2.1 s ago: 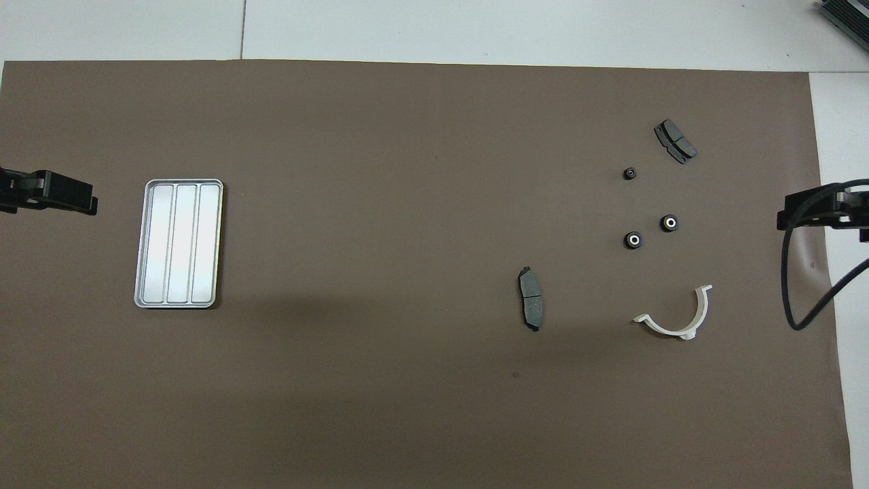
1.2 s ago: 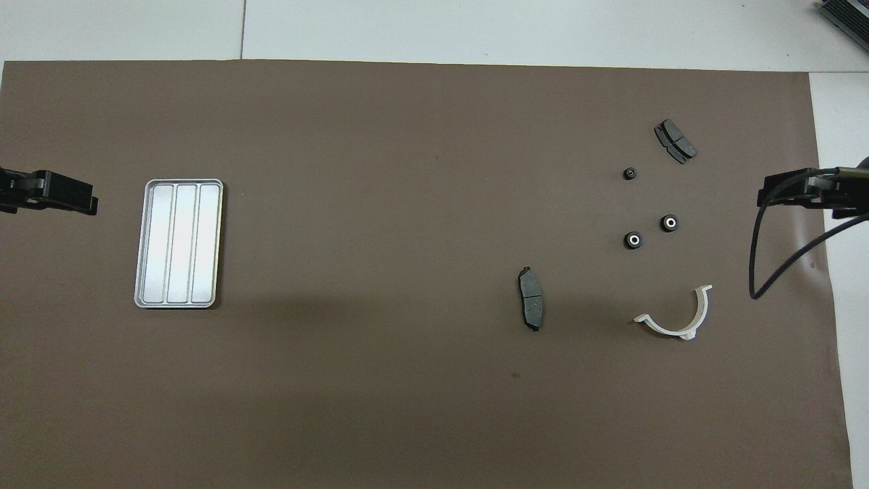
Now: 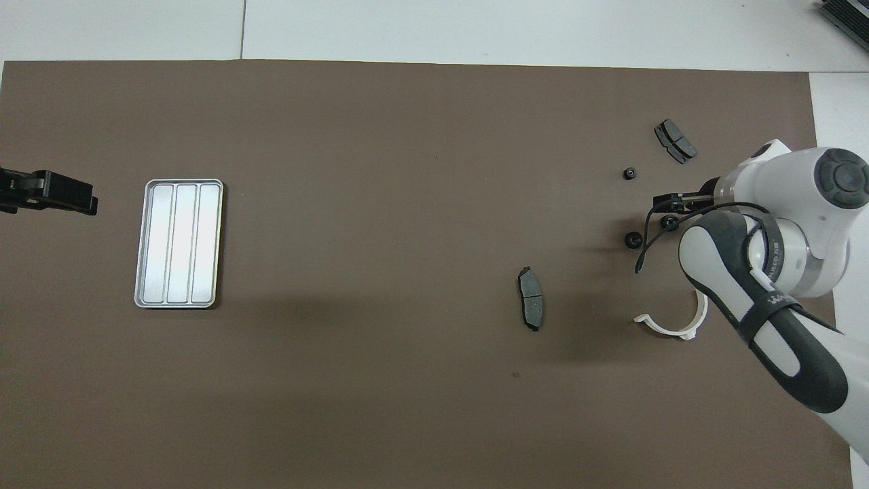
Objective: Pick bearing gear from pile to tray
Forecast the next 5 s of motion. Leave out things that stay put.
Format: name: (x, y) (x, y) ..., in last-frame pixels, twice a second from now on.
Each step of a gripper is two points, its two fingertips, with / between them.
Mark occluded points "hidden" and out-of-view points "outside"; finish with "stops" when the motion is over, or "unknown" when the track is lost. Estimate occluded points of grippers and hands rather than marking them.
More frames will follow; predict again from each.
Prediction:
black bearing gear: (668, 223) (668, 223) (668, 222) (660, 207) (646, 189) hidden hidden (434, 216) stops
robot's left gripper: (88, 205)/(12, 204) (88, 205)/(12, 204) (88, 205)/(12, 204) (88, 206)/(12, 205) (86, 207)/(10, 206) (69, 207)/outside (70, 205)/outside (209, 181)/(147, 198) (346, 184)/(292, 201) (385, 178)/(338, 193) (406, 175)/(359, 188)
robot's right gripper: (702, 207)/(657, 207) (686, 216)/(651, 218) (681, 223)/(654, 225) (680, 211)/(663, 210) (586, 193)/(568, 189) (476, 222)/(458, 217) (444, 219)/(426, 213) (521, 188)/(474, 168) (671, 179)/(618, 176) (670, 221)/(623, 228) (655, 231)/(619, 237)

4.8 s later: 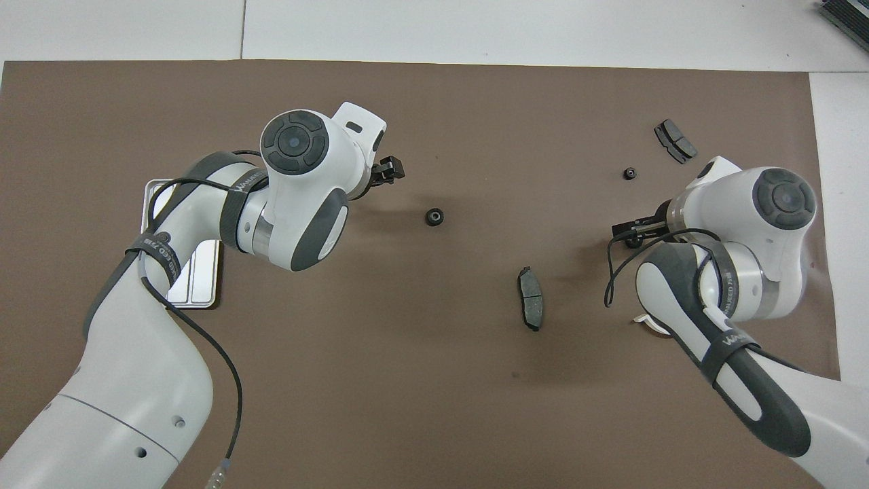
black bearing gear: (434, 216) (434, 216) (434, 216) (434, 216) hidden hidden hidden hidden hidden (345, 163) (251, 157)
black bearing gear: (633, 240) (633, 240) (633, 240) (633, 238) (636, 227) (637, 221) (630, 211) (629, 211) (622, 208) (585, 207) hidden
robot's left gripper: (390, 174)/(345, 189) (434, 186)/(387, 197) (436, 194)/(391, 203) (438, 196)/(394, 204) (454, 206)/(408, 209) (454, 209)/(410, 207) (457, 214)/(421, 211) (451, 215)/(428, 212) (447, 215)/(430, 213) (386, 185)/(369, 185) (250, 150)/(232, 152)
robot's right gripper: (663, 225)/(619, 234) (652, 235)/(621, 241) (649, 239)/(623, 244) (643, 238)/(626, 241) (651, 222)/(633, 224) (644, 212)/(625, 212) (642, 211)/(623, 211) (641, 211)/(623, 211) (640, 210)/(622, 211) (599, 208)/(580, 207) (494, 211)/(474, 207)

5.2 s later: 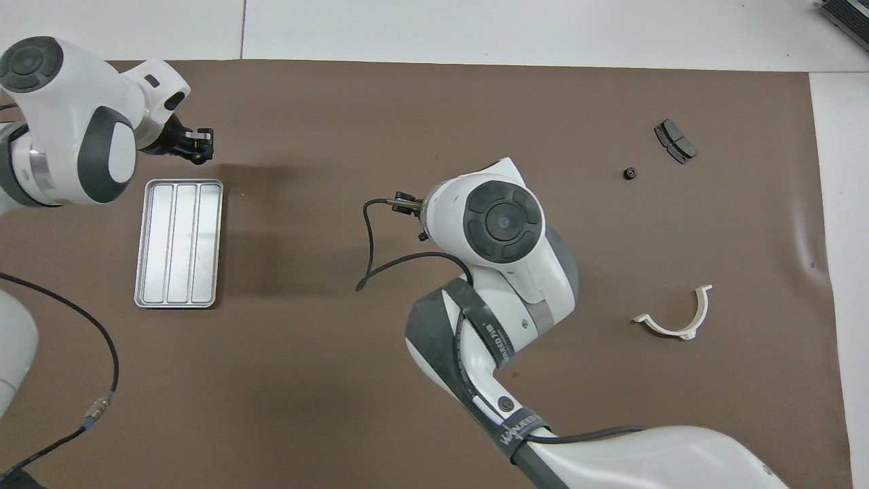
black bearing gear: (200, 153) (158, 200) (170, 227) (170, 227) hidden hidden (170, 227) (170, 227) (170, 227) hidden (170, 227)
black bearing gear: hidden hidden hidden (364, 220) (364, 220) (364, 220) (364, 220) hidden hidden hidden (232, 176)
small black bearing gear: (629, 174) (629, 174) (629, 174) (629, 174) hidden (629, 174) (629, 174) (629, 174) (629, 173) (628, 168) (612, 155)
robot's left gripper: (210, 152)/(192, 153) (162, 202)/(145, 201) (189, 218)/(148, 214) (294, 190)/(244, 192) (396, 187)/(346, 190) (394, 201)/(351, 202) (386, 220)/(348, 219) (381, 225)/(353, 224) (372, 225)/(355, 225) (332, 196)/(315, 196) (214, 186)/(197, 186)
robot's right gripper: (446, 212)/(427, 207) (372, 204)/(355, 199) (375, 221)/(349, 214) (471, 177)/(419, 158) (638, 147)/(583, 138) (682, 160)/(632, 157) (655, 167)/(617, 166) (643, 175)/(619, 175) (640, 174)/(621, 173) (642, 165)/(630, 164) (590, 169)/(577, 165)

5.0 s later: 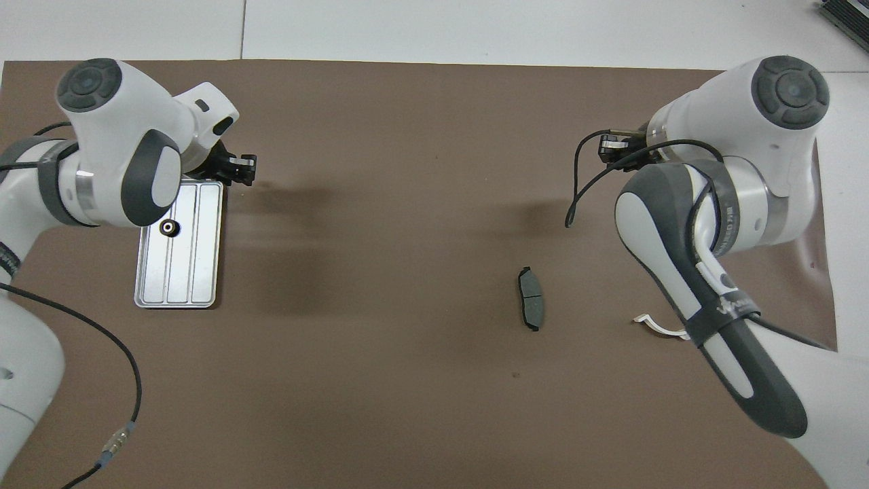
black bearing gear: (236, 174) (171, 202) (171, 261) (176, 266) hidden hidden hidden hidden hidden hidden (176, 266)
small black bearing gear: (612, 155) hidden hidden (383, 212) (383, 212) (383, 212) (383, 212) hidden hidden hidden (266, 167)
robot's left gripper: (223, 184)/(206, 183) (159, 241)/(142, 238) (172, 264)/(147, 259) (194, 233)/(146, 225) (318, 202)/(267, 204) (404, 191)/(355, 193) (400, 201)/(360, 200) (397, 207)/(365, 206) (395, 212)/(372, 211) (385, 211)/(373, 211) (276, 170)/(264, 171)
robot's right gripper: (601, 167)/(588, 164) (463, 198)/(450, 194) (398, 211)/(387, 207) (414, 198)/(381, 186) (556, 137)/(503, 119) (700, 142)/(639, 128) (786, 187)/(723, 173) (864, 223)/(795, 210) outside/(829, 223) outside/(828, 233) outside/(814, 238)

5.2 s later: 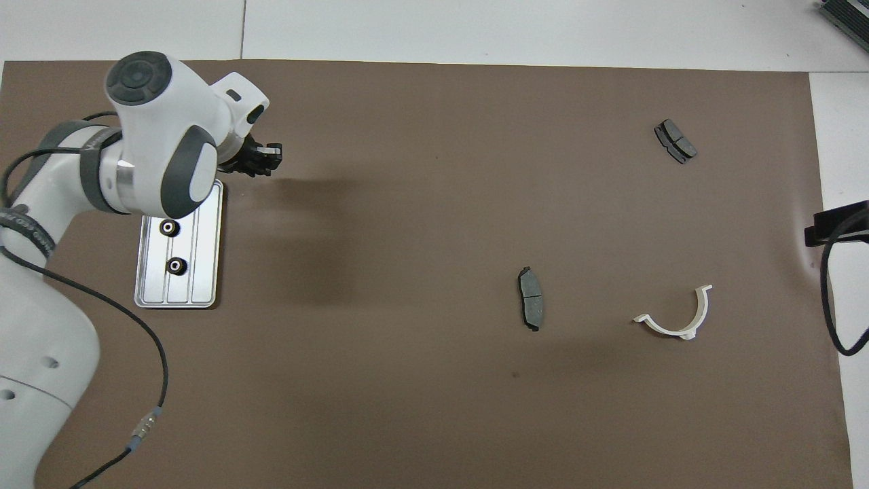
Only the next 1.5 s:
small black bearing gear: (266, 167) (172, 190) (178, 202) (178, 202)
robot's left gripper: (222, 173)/(209, 173) (175, 193)/(158, 192) (181, 184)/(135, 183) (131, 186)/(70, 185)

